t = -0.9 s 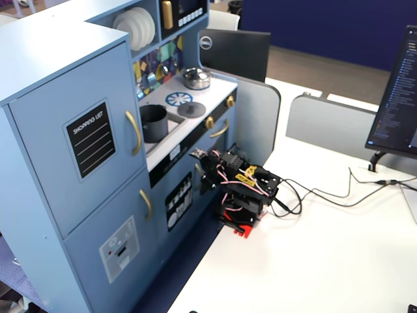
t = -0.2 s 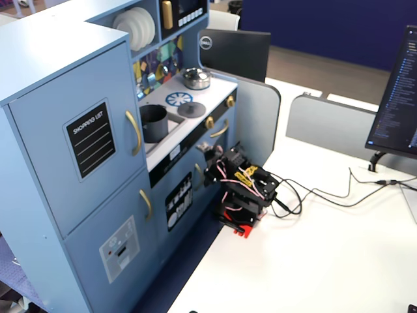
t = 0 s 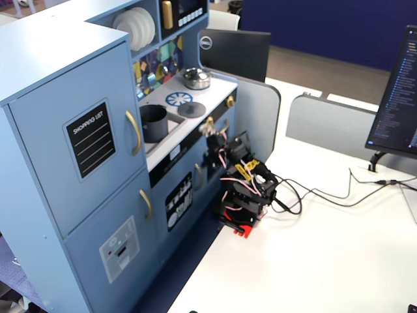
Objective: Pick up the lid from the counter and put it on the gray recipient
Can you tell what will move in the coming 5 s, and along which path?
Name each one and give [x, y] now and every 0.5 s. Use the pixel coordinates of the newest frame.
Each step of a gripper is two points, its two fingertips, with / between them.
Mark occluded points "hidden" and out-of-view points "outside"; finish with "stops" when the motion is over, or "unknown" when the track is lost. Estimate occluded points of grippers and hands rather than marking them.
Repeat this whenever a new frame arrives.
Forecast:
gray round lid: [192, 110] [192, 110] [192, 110] [192, 110] [192, 110] [192, 110] [192, 110] [192, 110] [184, 93] [167, 95] [156, 104]
black robot gripper: [201, 167]/[203, 166] [200, 129]/[203, 128] [195, 117]/[197, 115] [190, 111]/[192, 108] [187, 109]/[192, 107] [186, 109]/[192, 106] [184, 108]/[192, 106] [187, 108]/[191, 106] [180, 91]/[183, 88] [162, 93]/[165, 90] [152, 102]/[155, 99]

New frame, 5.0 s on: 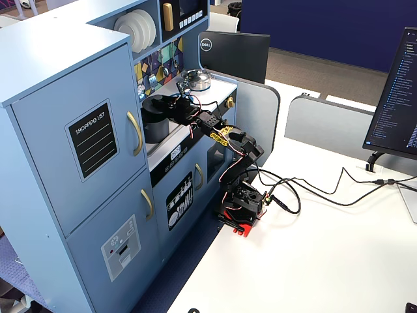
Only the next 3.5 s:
gray round lid: [156, 104] [154, 109] [154, 112] stops
black robot gripper: [152, 102]/[155, 99] [147, 108]/[150, 104] [147, 111]/[150, 108] [145, 114]/[150, 108] [146, 119]/[156, 112] [166, 146]/[173, 140] [186, 172]/[190, 169] [201, 193]/[203, 192]

